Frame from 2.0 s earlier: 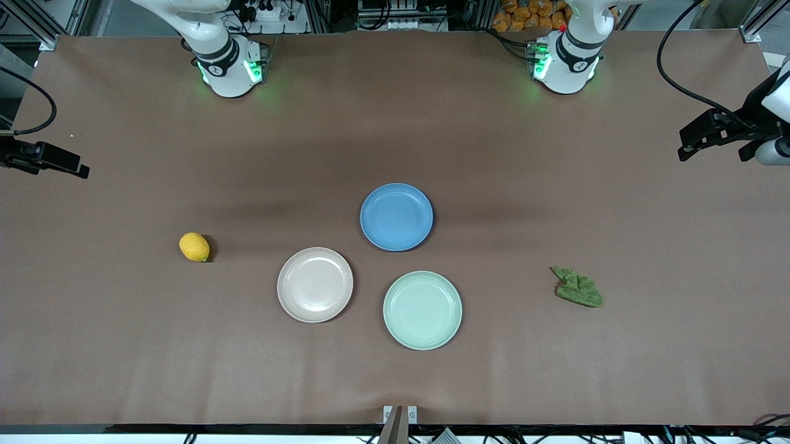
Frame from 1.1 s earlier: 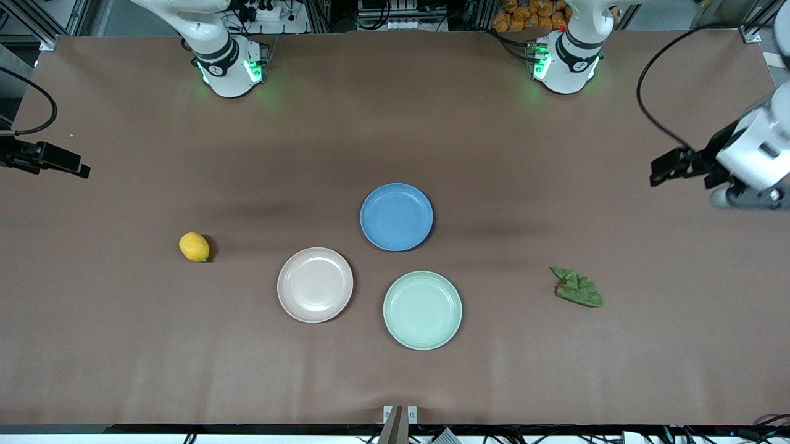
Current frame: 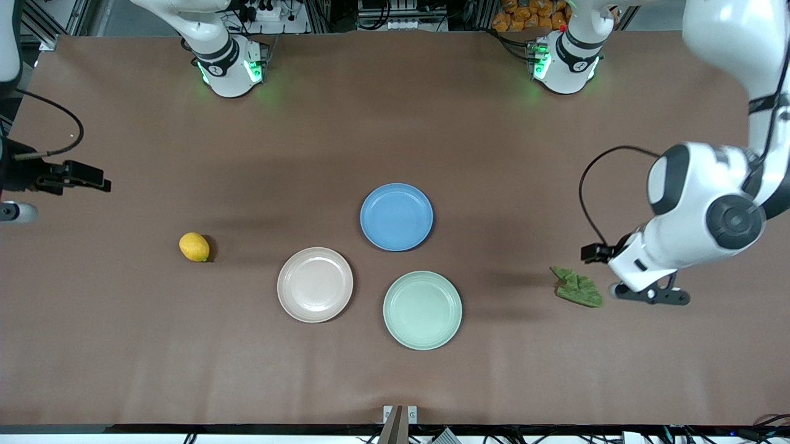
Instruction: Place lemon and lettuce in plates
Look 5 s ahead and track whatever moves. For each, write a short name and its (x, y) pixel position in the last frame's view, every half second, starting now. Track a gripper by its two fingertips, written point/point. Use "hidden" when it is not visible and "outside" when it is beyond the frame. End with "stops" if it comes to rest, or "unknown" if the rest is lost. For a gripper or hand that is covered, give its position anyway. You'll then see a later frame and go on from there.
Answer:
yellow lemon: (194, 247) (194, 247) (194, 247) (194, 247) (194, 247) (196, 248) (197, 249) (199, 249) (200, 250) (203, 254) (208, 262)
robot's left gripper: (588, 260)/(629, 264) (570, 281)/(606, 285) (566, 290)/(600, 292) (564, 290)/(597, 292) (568, 292)/(586, 293) (576, 295)/(578, 295) (584, 292)/(585, 292) (575, 281)/(577, 281) (547, 267)/(548, 268) (513, 260)/(515, 260) (461, 284)/(463, 285)
robot's right gripper: (64, 190)/(108, 187) (111, 224)/(150, 218) (133, 230)/(168, 221) (151, 232)/(185, 222) (169, 243)/(200, 234) (180, 245)/(211, 235) (188, 248)/(218, 238) (191, 249)/(220, 239) (196, 249)/(217, 242) (195, 251)/(214, 244) (190, 258)/(210, 252)

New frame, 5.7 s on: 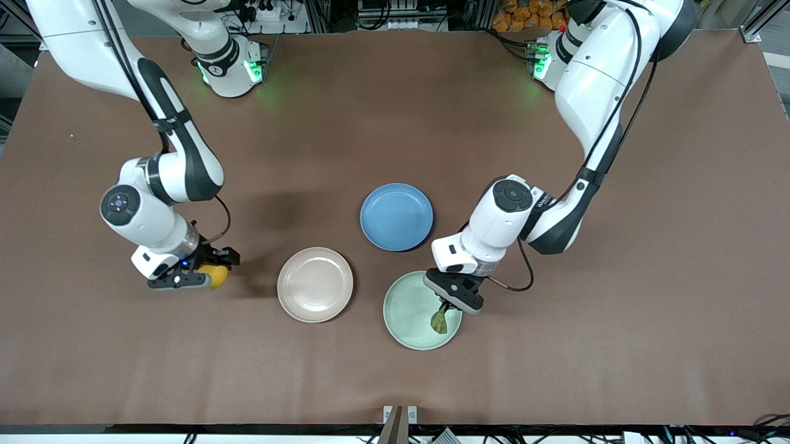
yellow lemon: (214, 274) (234, 292) (265, 287) (296, 282) (312, 278) (317, 277) (314, 276) stops
green lettuce leaf: (441, 317) (423, 311) (415, 309) stops
robot's left gripper: (441, 309)/(443, 309) (423, 301)/(425, 302) (412, 295)/(436, 311) (440, 299)/(474, 317) (507, 298)/(547, 312) (569, 278)/(614, 287) (630, 241)/(682, 245) (652, 208)/(707, 209) (659, 194)/(714, 194) (659, 178)/(718, 176) (673, 172)/(731, 169)
robot's right gripper: (209, 270)/(230, 268) (231, 286)/(253, 286) (265, 284)/(286, 286) (294, 274)/(314, 277) (309, 272)/(330, 274) (313, 272)/(334, 274) (302, 274)/(333, 277) (288, 279)/(320, 283) (252, 275)/(287, 276) (190, 268)/(228, 266) (127, 257)/(167, 255)

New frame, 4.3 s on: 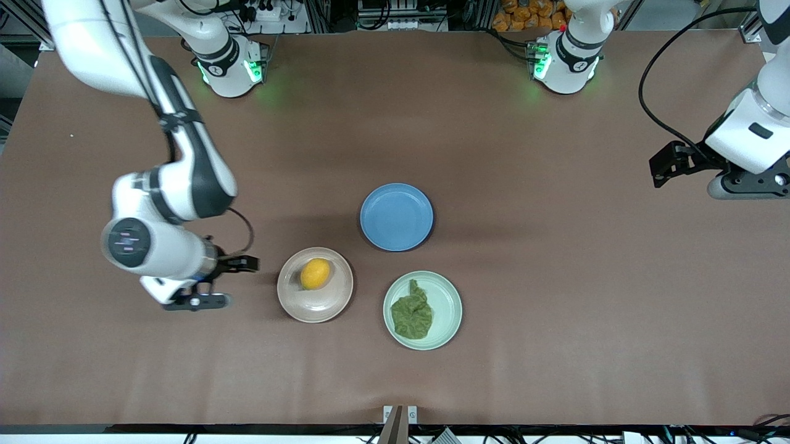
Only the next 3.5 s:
robot's left gripper: (657, 184)/(715, 183) (667, 173)/(725, 171) (680, 169)/(737, 166) (655, 161)/(712, 161) (658, 152)/(714, 151) (669, 151)/(723, 149) stops
robot's right gripper: (217, 270)/(254, 268) (153, 262)/(192, 261) (99, 244)/(141, 242) (58, 211)/(104, 209) (28, 170)/(77, 170) (28, 165)/(74, 166) (17, 167)/(62, 169) (30, 168)/(77, 168)

